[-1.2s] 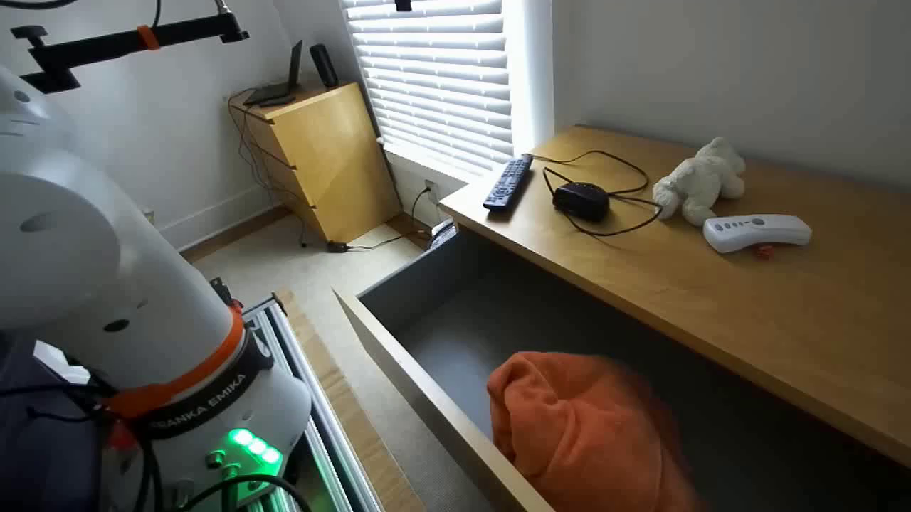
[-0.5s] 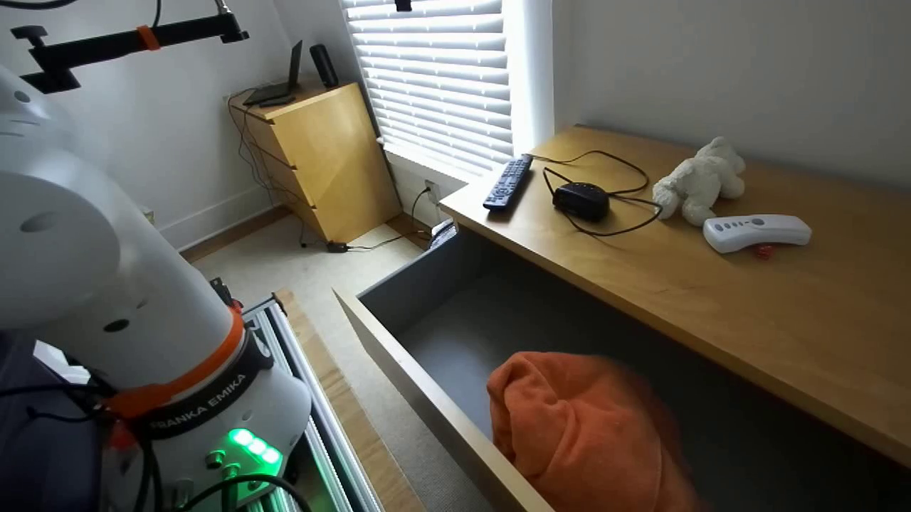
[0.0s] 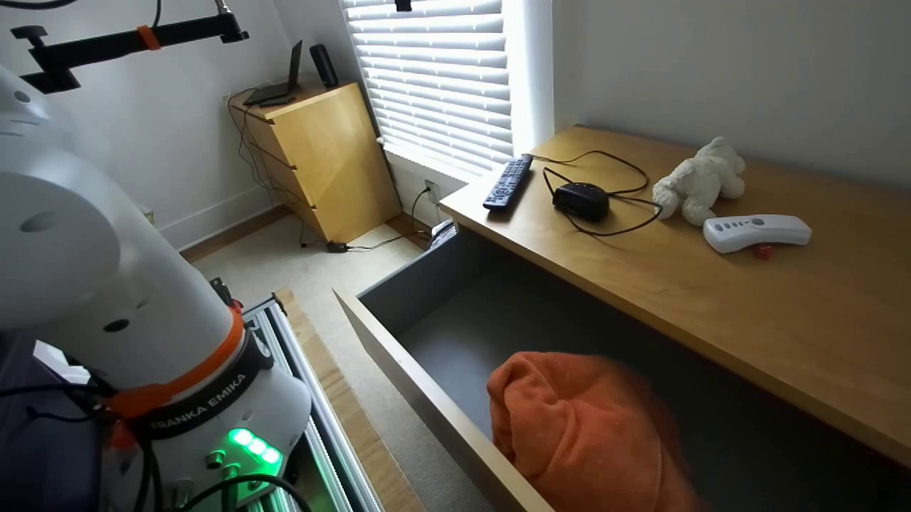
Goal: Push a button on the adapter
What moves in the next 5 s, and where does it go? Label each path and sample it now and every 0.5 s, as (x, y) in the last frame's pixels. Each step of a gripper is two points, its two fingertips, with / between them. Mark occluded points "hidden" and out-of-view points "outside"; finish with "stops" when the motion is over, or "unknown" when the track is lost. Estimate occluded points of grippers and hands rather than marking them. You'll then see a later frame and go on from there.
gripper: outside/(409, 10) outside/(412, 11) (522, 28)/(468, 38) (567, 86)/(515, 83) (571, 142)/(526, 129) (574, 152)/(530, 137) (576, 151)/(532, 136) (581, 165)/(551, 151) (583, 166)/(577, 163) (589, 175)/(589, 175) (588, 184)/(588, 183)

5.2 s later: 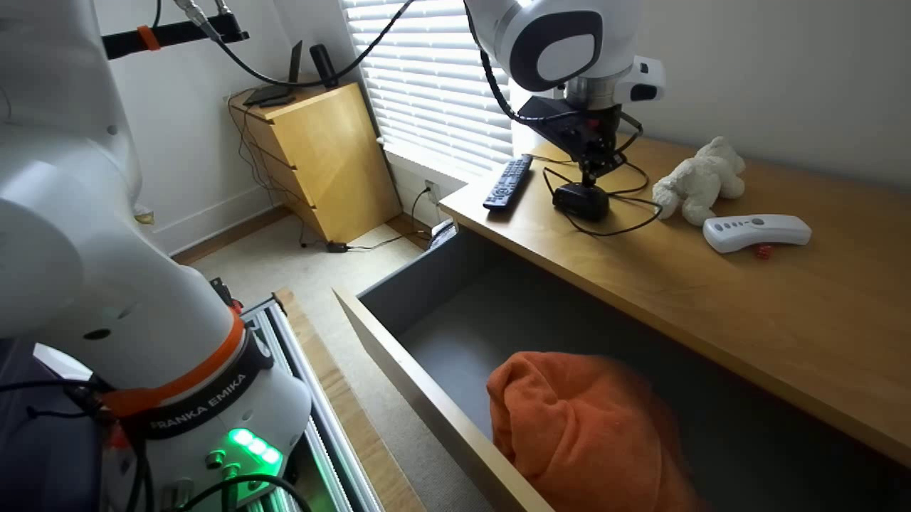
gripper: (589, 185)/(589, 185) (590, 185)/(590, 185) (595, 183)/(594, 183) (594, 185)/(593, 185) (594, 185)/(594, 185) (594, 186)/(594, 186) (595, 187)/(595, 187) (595, 175)/(594, 175) (584, 167)/(580, 165) (579, 136)/(547, 131) (580, 94)/(530, 90)

